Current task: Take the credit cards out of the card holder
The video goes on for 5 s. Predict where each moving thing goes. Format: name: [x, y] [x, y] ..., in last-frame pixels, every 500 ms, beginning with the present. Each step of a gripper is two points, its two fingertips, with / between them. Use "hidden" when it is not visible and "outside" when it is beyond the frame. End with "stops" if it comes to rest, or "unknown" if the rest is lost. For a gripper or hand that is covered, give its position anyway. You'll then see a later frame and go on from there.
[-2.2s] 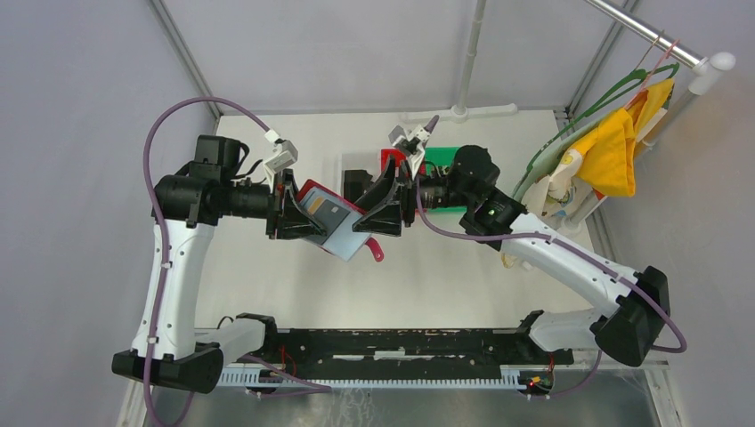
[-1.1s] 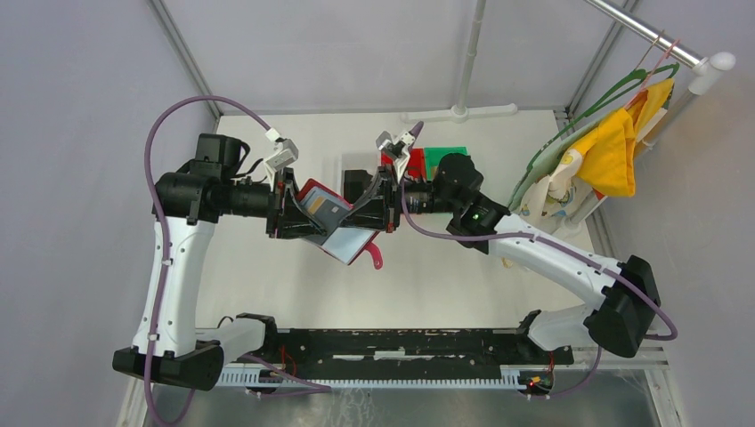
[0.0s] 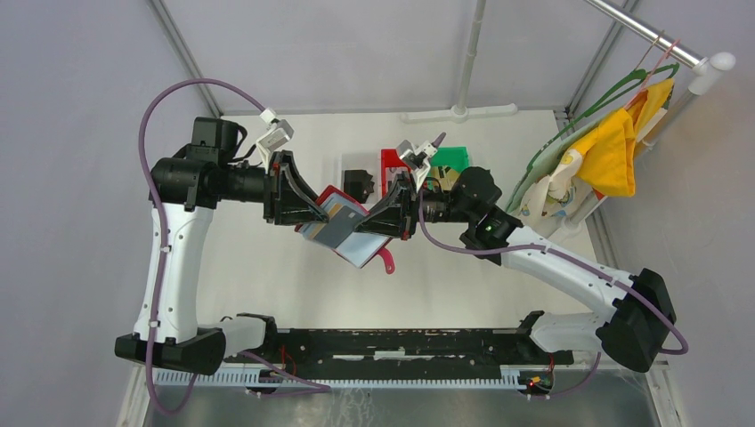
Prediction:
red card holder: [346, 226] [346, 226] [342, 232] [336, 240] [335, 238] [332, 222] [322, 207] [317, 208] [328, 223] [336, 232] [337, 234]
gold credit card: [327, 219] [327, 220] [322, 226] [312, 231] [312, 230] [311, 216] [302, 208] hidden hidden [323, 226] [323, 231]
black credit card: [339, 226] [339, 227] [333, 234] [322, 240] [321, 238] [318, 221] [311, 212] [318, 218] [338, 235] [351, 247] [353, 249]
robot's left gripper: [330, 210]/[330, 217] [331, 203]/[331, 208] [329, 209]/[329, 213] [329, 218]/[327, 225] [327, 222]/[327, 225] [328, 202]/[328, 205] [298, 191]/[301, 195] [303, 194]/[305, 198] [324, 205]/[324, 209] [330, 212]/[330, 214] [329, 214]/[329, 216]
robot's right gripper: [355, 224]/[355, 224] [355, 229]/[355, 229] [349, 233]/[349, 233] [339, 236]/[339, 236] [340, 237]/[338, 234] [351, 244]/[344, 205] [342, 210]/[352, 177] [338, 211]/[348, 180] [341, 229]/[342, 195] [339, 234]/[335, 203] [358, 242]/[352, 210]

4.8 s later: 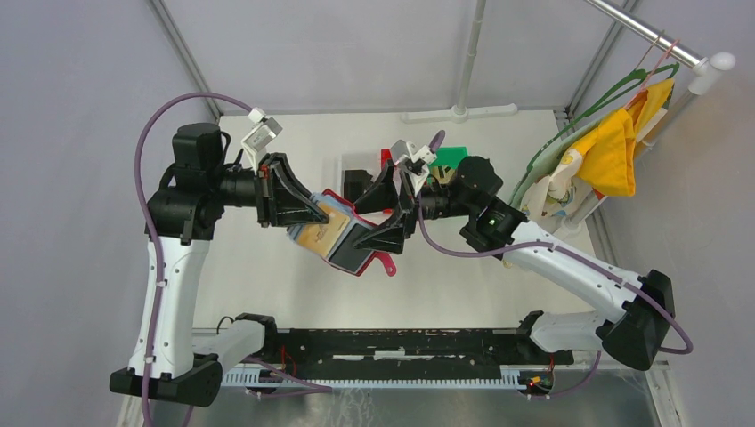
red card holder: [336, 232] [339, 237] [337, 243] [337, 242] [341, 238] [340, 236] [337, 230] [338, 226] [338, 218] [336, 208] [334, 203]
gold credit card: [323, 230] [323, 232] [321, 237] [321, 237] [329, 242] [327, 238] [324, 231] [324, 226] [325, 217] [326, 206] [324, 204]
black credit card: [353, 248] [355, 251] [350, 258] [350, 256] [358, 254] [355, 252] [353, 247] [353, 244] [352, 233] [352, 223] [349, 217]
robot's left gripper: [330, 214]/[329, 217] [330, 215]/[329, 217] [329, 222]/[329, 225] [328, 222]/[329, 224] [330, 218]/[330, 230] [333, 226]/[332, 239] [333, 230]/[332, 235] [333, 227]/[332, 232] [333, 213]/[334, 216] [334, 208]/[335, 211] [333, 206]/[334, 209]
robot's right gripper: [353, 243]/[348, 211] [358, 234]/[349, 197] [339, 228]/[336, 197] [336, 238]/[333, 215] [340, 235]/[340, 234] [338, 230]/[338, 230] [335, 223]/[335, 222] [352, 210]/[352, 190] [364, 192]/[368, 173] [346, 217]/[348, 205] [337, 217]/[335, 209]

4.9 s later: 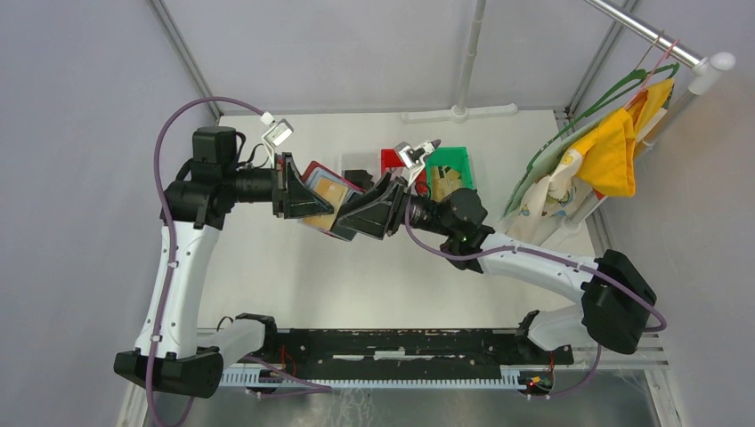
gold credit card: [324, 204] [322, 204] [323, 205] [325, 203] [325, 203] [323, 203] [328, 207] [335, 212] [339, 212] [365, 198] [400, 179]
robot's right gripper: [337, 218]/[336, 209] [334, 212]/[332, 210] [333, 210]/[333, 210] [342, 209]/[342, 209] [340, 204]/[340, 202] [334, 204]/[333, 202] [338, 207]/[338, 207] [348, 213]/[348, 213] [349, 214]/[346, 210] [349, 213]/[349, 213] [397, 193]/[397, 193]

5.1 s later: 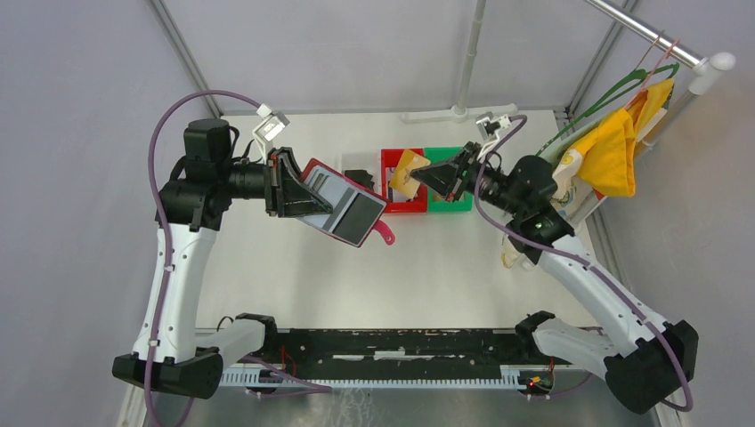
red card holder: [341, 203] [341, 202] [341, 202] [340, 201] [336, 185] [331, 158] [330, 145] [336, 145] [344, 161] [348, 210] [333, 239]
gold credit card: [409, 173] [437, 168] [447, 184] [447, 187] [447, 187] [447, 184] [447, 183] [447, 183] [447, 183] hidden hidden
black credit card: [357, 219] [357, 217] [357, 218] [357, 216] [354, 197] [351, 165] [353, 150] [359, 151] [364, 160] [353, 204] [335, 232]
robot's left gripper: [334, 204]/[333, 208] [333, 205]/[333, 208] [333, 204]/[333, 208] [333, 202]/[333, 206] [333, 200]/[333, 203] [329, 166]/[331, 170] [327, 143]/[330, 144] [332, 146]/[334, 146] [314, 145]/[331, 153] [313, 171]/[326, 200] [331, 217]/[334, 241]
robot's right gripper: [412, 172]/[412, 172] [436, 169]/[436, 169] [442, 165]/[442, 165] [440, 177]/[440, 177] [420, 162]/[449, 156] [405, 190]/[425, 180] [360, 208]/[363, 200] [357, 167]/[352, 163] [359, 169]/[359, 169] [360, 222]/[360, 222] [344, 242]/[344, 242]

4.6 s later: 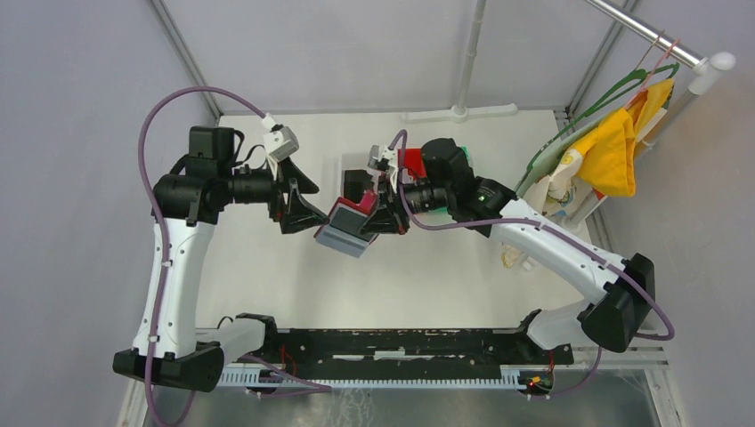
red card holder: [348, 226] [327, 244] [330, 232] [340, 216] [339, 220] [340, 231] [350, 236] [352, 241] [353, 229] [357, 208] [359, 191]
black credit card: [349, 219] [329, 237] [332, 223] [341, 204] [337, 209] [331, 223] [336, 231] [336, 238] [340, 227] [347, 206] [349, 188]
robot's left gripper: [320, 190]/[329, 218] [333, 226]/[334, 240] [338, 223]/[338, 223] [340, 199]/[340, 199] [341, 199]/[341, 209] [338, 200]/[340, 217] [334, 217]/[336, 228] [336, 238]/[335, 246] [339, 236]/[339, 236] [350, 202]/[350, 202] [348, 190]/[348, 190]
robot's right gripper: [359, 230]/[359, 230] [339, 242]/[339, 242] [351, 255]/[351, 226] [358, 219]/[355, 198] [350, 210]/[350, 210] [337, 206]/[337, 206] [347, 222]/[347, 222] [347, 226]/[347, 226] [347, 215]/[347, 200] [389, 196]/[390, 176] [365, 220]/[364, 206]

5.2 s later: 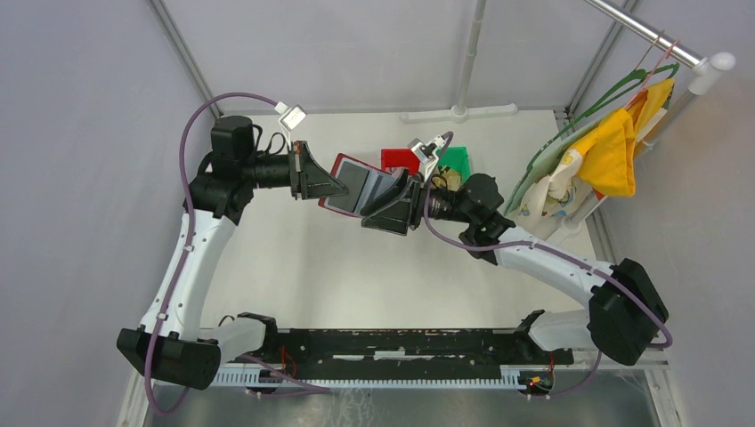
red card holder: [359, 189] [359, 190] [356, 193] [352, 202] [352, 205] [350, 206] [342, 194] [334, 218] [328, 246] [333, 249] [338, 251]
black credit card: [348, 186] [347, 188] [346, 191] [345, 201] [347, 205] [354, 211] [382, 209] [379, 182] [362, 173] [359, 177] [356, 183]
robot's left gripper: [348, 189]/[348, 189] [348, 191]/[348, 191] [347, 195]/[347, 195] [345, 204]/[345, 204] [345, 207]/[345, 207] [344, 204]/[344, 205] [340, 194]/[340, 194] [330, 217]/[330, 218] [325, 243]/[325, 244] [326, 269]/[326, 269] [330, 243]/[331, 244]
robot's right gripper: [362, 222]/[361, 212] [361, 226]/[358, 218] [360, 222]/[356, 214] [355, 211]/[352, 207] [354, 212]/[354, 212] [361, 218]/[361, 218] [387, 216]/[387, 216] [388, 187]/[388, 187] [366, 173]/[366, 173] [358, 182]/[360, 182] [357, 176]/[370, 174]

